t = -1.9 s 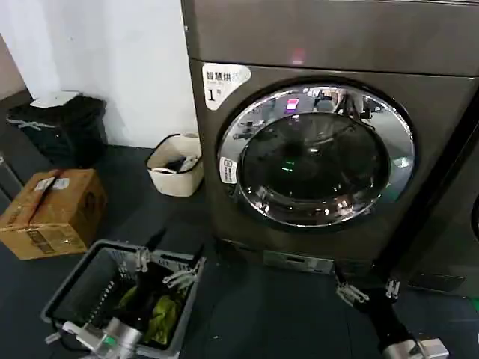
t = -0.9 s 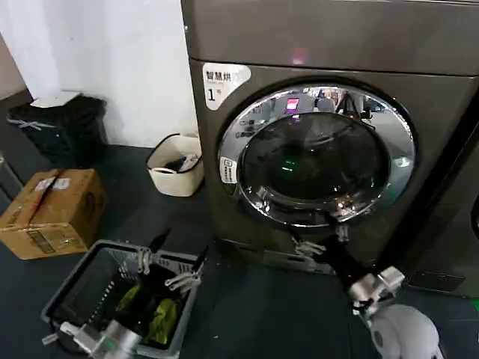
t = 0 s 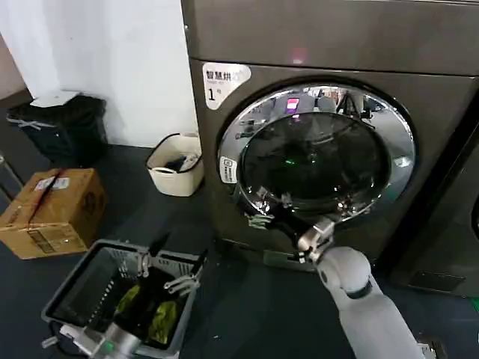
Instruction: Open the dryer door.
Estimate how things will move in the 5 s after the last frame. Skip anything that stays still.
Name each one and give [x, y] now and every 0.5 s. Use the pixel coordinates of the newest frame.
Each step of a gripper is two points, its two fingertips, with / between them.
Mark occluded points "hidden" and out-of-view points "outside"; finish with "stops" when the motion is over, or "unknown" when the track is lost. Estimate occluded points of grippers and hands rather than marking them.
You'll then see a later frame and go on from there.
round chrome-rimmed dryer door: [317, 156] [317, 156] [317, 156] [316, 158] [316, 161] [315, 168] [315, 175] [316, 182] [319, 188] [322, 193] [326, 199]
robot's left gripper: [172, 234]/[202, 246] [174, 235]/[205, 248] [172, 234]/[203, 247] [170, 233]/[201, 246] [166, 232]/[197, 245] [162, 231]/[194, 244] [156, 229]/[188, 240] [149, 222]/[180, 232] [147, 216]/[178, 225] [149, 203]/[178, 211] [164, 189]/[191, 198]
robot's right gripper: [238, 195]/[260, 181] [231, 187]/[251, 174] [219, 179]/[239, 165] [214, 186]/[232, 171] [214, 197]/[230, 181] [218, 216]/[231, 196] [224, 233]/[234, 208] [235, 243]/[242, 215] [245, 266]/[247, 233] [262, 287]/[259, 250] [280, 306]/[273, 265]

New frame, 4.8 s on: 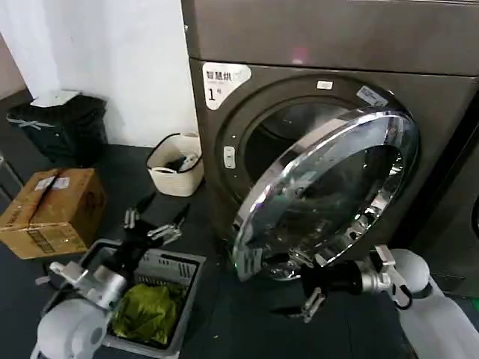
round chrome-rimmed dryer door: [325, 197] [329, 203] [329, 203] [332, 209] [348, 222] [371, 238] [396, 253] [430, 262] [453, 261] [464, 258] [471, 252]
robot's left gripper: [155, 193]/[183, 202] [184, 185]/[209, 197] [214, 194]/[238, 210] [233, 201]/[256, 220] [253, 212]/[275, 233] [282, 224]/[303, 250] [321, 235]/[341, 265] [362, 248]/[382, 282] [398, 249]/[421, 287] [429, 251]/[454, 289] [449, 252]/[476, 288]
robot's right gripper: [273, 300]/[267, 261] [295, 301]/[289, 262] [317, 298]/[314, 259] [355, 286]/[361, 249] [428, 250]/[450, 225] outside outside outside outside stops

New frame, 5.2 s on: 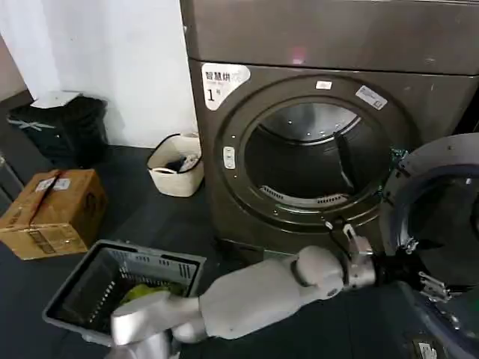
robot's left gripper: [454, 250]/outside [428, 233]/[452, 263] [416, 231]/[439, 259] [435, 233]/[459, 265] [449, 231]/[475, 265] [448, 225]/[475, 260] [412, 208]/[435, 243] [370, 197]/[388, 234] [310, 200]/[322, 233] [256, 208]/[265, 238] [209, 225]/[217, 253]

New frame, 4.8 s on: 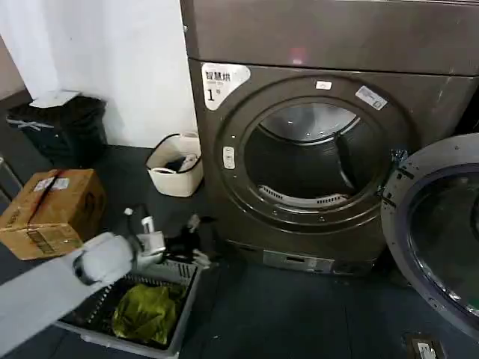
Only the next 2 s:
robot's left gripper: [228, 219]/[236, 247] [176, 232]/[183, 259] [143, 251]/[148, 277] [127, 272]/[131, 298] [119, 278]/[122, 305]

